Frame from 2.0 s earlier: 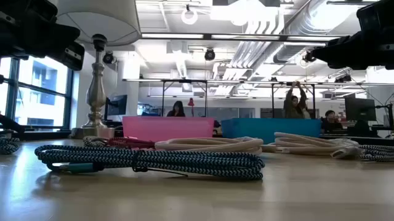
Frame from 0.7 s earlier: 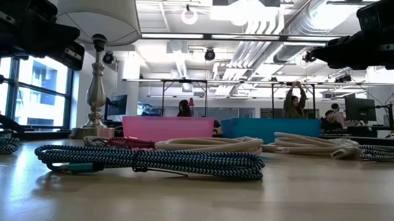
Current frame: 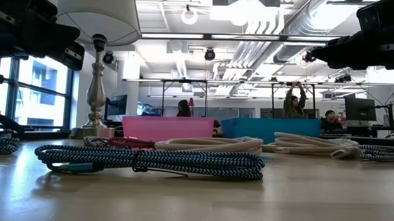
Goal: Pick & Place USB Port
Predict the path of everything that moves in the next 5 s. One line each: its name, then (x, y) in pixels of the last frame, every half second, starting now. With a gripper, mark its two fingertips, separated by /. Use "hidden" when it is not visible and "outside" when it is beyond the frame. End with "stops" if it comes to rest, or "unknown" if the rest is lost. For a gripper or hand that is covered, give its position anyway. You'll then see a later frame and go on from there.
robot's left gripper: (76, 37)/(76, 37) (88, 44)/(88, 44) (90, 45)/(90, 45) (94, 48)/(94, 48) (93, 53)/(91, 53) (98, 37)/(94, 37) (95, 38)/(91, 39) (95, 44)/(91, 45) stops
robot's right gripper: (310, 66)/(310, 66) (308, 67)/(308, 67) (311, 60)/(311, 60) (308, 57)/(308, 57) (308, 58)/(307, 58) (312, 35)/(307, 41) (298, 34)/(295, 37) (285, 65)/(280, 64) (298, 102)/(289, 102) (300, 129)/(291, 127) (300, 143)/(290, 140)

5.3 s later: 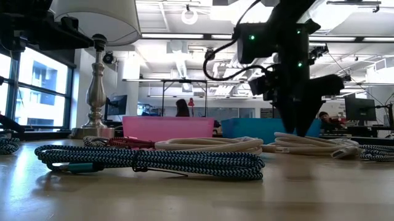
white coiled cable: (316, 145) (306, 145) (308, 141) (283, 93) (262, 58) (259, 73) (262, 97) (267, 113) hidden hidden hidden
robot's right gripper: (297, 149)/(288, 145) (289, 160)/(285, 157) (290, 156)/(290, 156) (271, 91)/(271, 91) (263, 51)/(263, 51) (264, 77)/(265, 77) (266, 105)/(266, 105) (270, 122)/(271, 121) (268, 123)/(269, 117) (295, 98)/(294, 96) (337, 67)/(330, 74)

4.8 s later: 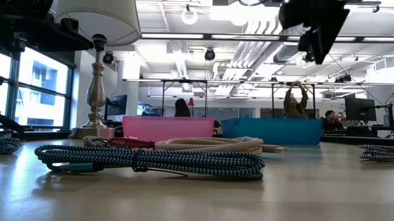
black-and-white braided cable: (385, 153) (385, 153) (385, 153) (385, 153) (382, 152) (377, 150) (344, 124) (291, 81) (259, 39) (241, 24) (232, 21)
robot's left gripper: (93, 45)/(88, 47) (92, 45)/(87, 46) (95, 57)/(90, 58) (106, 65)/(101, 66) (106, 70)/(101, 71) (106, 72)/(101, 72) (126, 48)/(121, 48) (157, 33)/(153, 31) (189, 23)/(183, 19) (214, 10)/(208, 5) outside
robot's right gripper: (325, 66)/(319, 74) outside/(377, 104) outside outside/(384, 150) outside outside (351, 161)/(350, 160) (292, 108)/(291, 107) (262, 69)/(261, 68) (228, 36)/(228, 35) (223, 39)/(223, 39)

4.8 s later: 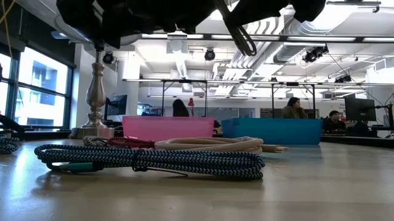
black-and-white braided cable: (233, 20) (230, 22) (228, 25) (200, 53) (172, 67) hidden hidden hidden hidden hidden hidden
robot's left gripper: outside outside outside (206, 43)/(206, 43) (173, 59)/(173, 59) (173, 95)/(172, 95) (178, 99)/(176, 101) (170, 85)/(168, 87) (118, 71)/(118, 67) (104, 104)/(107, 100) (101, 128)/(106, 126)
robot's right gripper: (225, 38)/(225, 38) (221, 41)/(221, 41) (220, 43)/(219, 40) (235, 51)/(234, 43) (239, 53)/(238, 46) (239, 53)/(238, 47) (240, 55)/(238, 49) (248, 62)/(246, 56) (250, 64)/(247, 58) (252, 67)/(249, 61) (259, 72)/(253, 68)

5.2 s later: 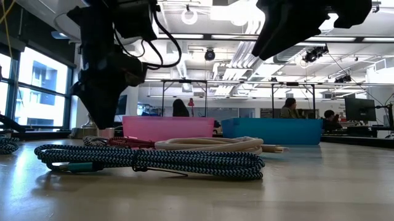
robot's left gripper: (104, 130)/(110, 128) (108, 130)/(114, 127) (119, 134)/(125, 131) (120, 135)/(125, 132) (121, 135)/(125, 133) (120, 135)/(125, 134) (107, 137)/(113, 136) (118, 136)/(124, 134) (122, 135)/(127, 134) (116, 144)/(121, 144) (123, 153)/(123, 153)
robot's right gripper: (259, 72)/(253, 68) (258, 71)/(252, 67) (259, 72)/(253, 68) (261, 74)/(255, 70) (263, 75)/(257, 70) (265, 75)/(258, 72) (266, 76)/(259, 72) (266, 76)/(259, 73) (270, 74)/(262, 71) stops

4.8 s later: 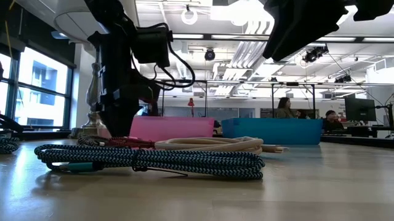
black-and-white braided cable: (111, 142) (107, 139) (150, 67) (160, 90) hidden hidden hidden hidden hidden hidden hidden
robot's left gripper: (117, 152)/(121, 153) (128, 142)/(128, 142) (161, 66)/(161, 67) (168, 89)/(168, 89) (177, 110)/(177, 110) (181, 109)/(180, 111) (169, 105)/(167, 100) (125, 98)/(117, 89) (143, 101)/(132, 98) (132, 120)/(119, 118) (148, 122)/(142, 119)
robot's right gripper: (271, 74)/(264, 71) (273, 76)/(266, 72) (272, 77)/(267, 73) (267, 73)/(264, 69) (266, 73)/(264, 69) (268, 74)/(265, 70) (269, 75)/(266, 71) (270, 76)/(267, 71) (275, 78)/(271, 73) stops

